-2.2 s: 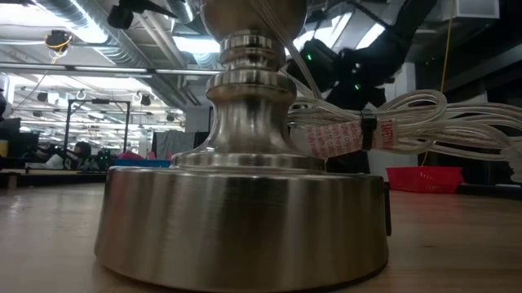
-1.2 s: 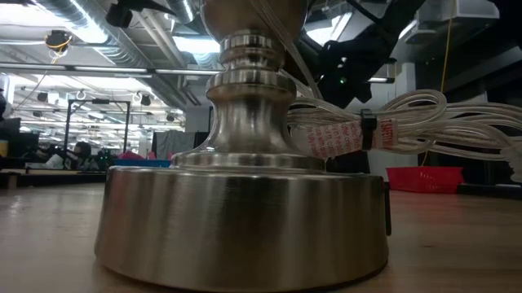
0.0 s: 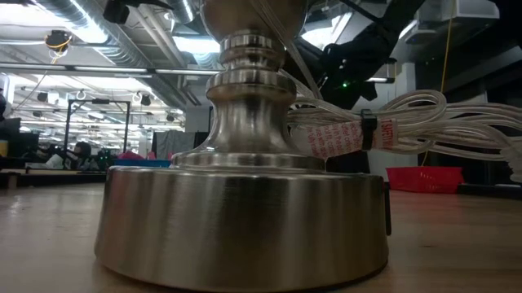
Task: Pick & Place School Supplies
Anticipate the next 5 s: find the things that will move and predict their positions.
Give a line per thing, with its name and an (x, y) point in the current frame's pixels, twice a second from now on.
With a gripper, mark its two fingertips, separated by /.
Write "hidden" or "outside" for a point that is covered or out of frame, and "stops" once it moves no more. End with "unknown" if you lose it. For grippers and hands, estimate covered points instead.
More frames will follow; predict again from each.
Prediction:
robot's left gripper: (172, 7)/outside (172, 7)/outside (172, 5)/outside outside outside outside outside outside outside outside outside
robot's right gripper: (266, 186)/(287, 195) (277, 191)/(280, 192) (288, 117)/(291, 120) outside outside outside outside outside outside outside outside

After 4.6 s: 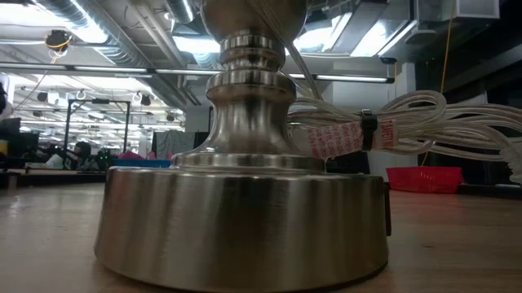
robot's left gripper: outside outside outside outside (97, 75)/(113, 59) (162, 122)/(179, 110) (218, 152)/(231, 138) (228, 180)/(242, 167) (248, 168)/(260, 150) (240, 181)/(253, 164) (226, 201)/(242, 188)

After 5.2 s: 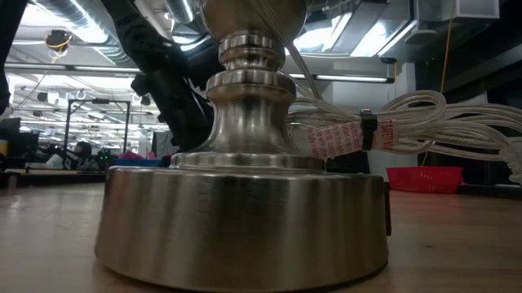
robot's left gripper: (209, 207)/(226, 197) (208, 202)/(219, 196) (216, 196)/(217, 196) (214, 177)/(214, 177) (209, 180)/(222, 171) (223, 176)/(238, 164) (219, 191)/(234, 180) (208, 197)/(224, 189) (211, 196)/(220, 191) (216, 193)/(221, 190) (186, 183)/(191, 180)

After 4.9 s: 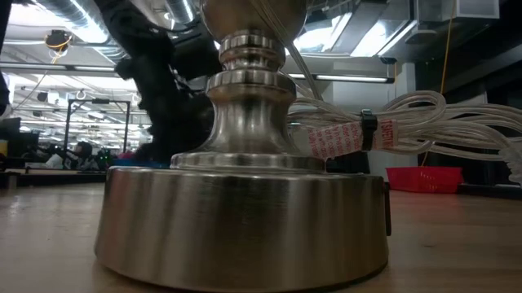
robot's left gripper: (202, 184)/(207, 181) (115, 145)/(118, 143) outside outside outside outside (138, 37)/(128, 25) (127, 58)/(118, 50) (141, 77)/(136, 70) stops
robot's right gripper: outside outside outside outside outside outside outside outside outside outside outside/(439, 3)

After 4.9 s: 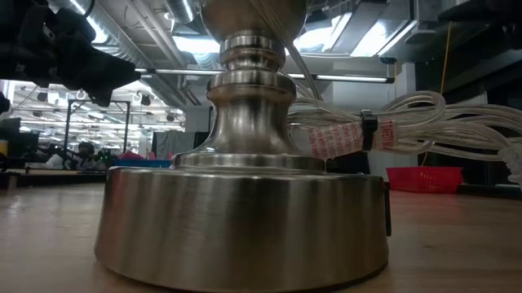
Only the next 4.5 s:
robot's right gripper: outside/(441, 7) outside outside (412, 19)/(392, 39) (431, 54)/(408, 69) (431, 49)/(408, 64) stops

